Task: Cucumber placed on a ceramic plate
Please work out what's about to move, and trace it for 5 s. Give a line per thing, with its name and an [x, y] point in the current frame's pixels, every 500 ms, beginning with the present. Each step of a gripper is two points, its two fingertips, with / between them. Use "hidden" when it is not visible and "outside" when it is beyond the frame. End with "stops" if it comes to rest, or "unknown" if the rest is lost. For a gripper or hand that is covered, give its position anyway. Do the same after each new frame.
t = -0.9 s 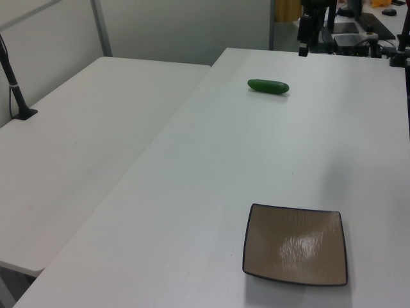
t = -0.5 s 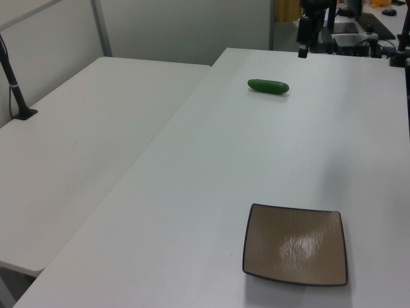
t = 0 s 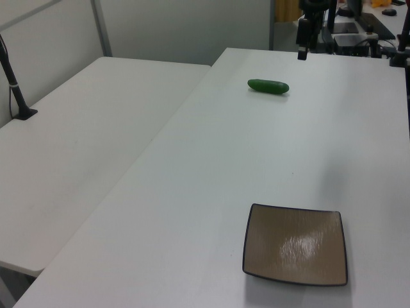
green cucumber: [268, 87] [268, 87] [268, 87] [268, 87] [268, 87] [268, 87] [268, 87] [268, 87] [269, 86] [267, 81] [273, 60]
gripper: [311, 50]/[302, 60] [309, 46]/[302, 57] [288, 32]/[280, 43] [272, 40]/[262, 51] [273, 56]/[262, 68] [276, 69]/[266, 82] [276, 71]/[267, 85] [276, 77]/[267, 91] [277, 81]/[271, 91] [275, 81]/[271, 88] [279, 58]/[275, 65]

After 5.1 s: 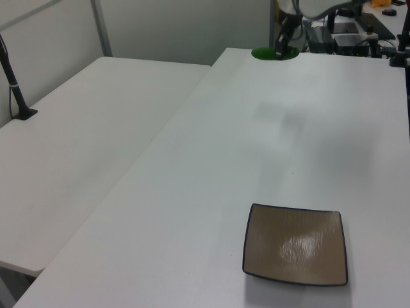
green cucumber: [275, 53] [288, 51] [306, 73] [319, 111] [307, 164] [307, 215] [306, 242] [302, 244] stops
gripper: [283, 52]/[279, 59] [294, 47]/[291, 53] [315, 70]/[317, 76] [327, 107]/[331, 116] [314, 159]/[315, 169] [315, 209]/[316, 222] [312, 228]/[313, 245] [308, 211]/[310, 239] [312, 139]/[306, 160] [322, 59]/[305, 73] [323, 39]/[312, 50]

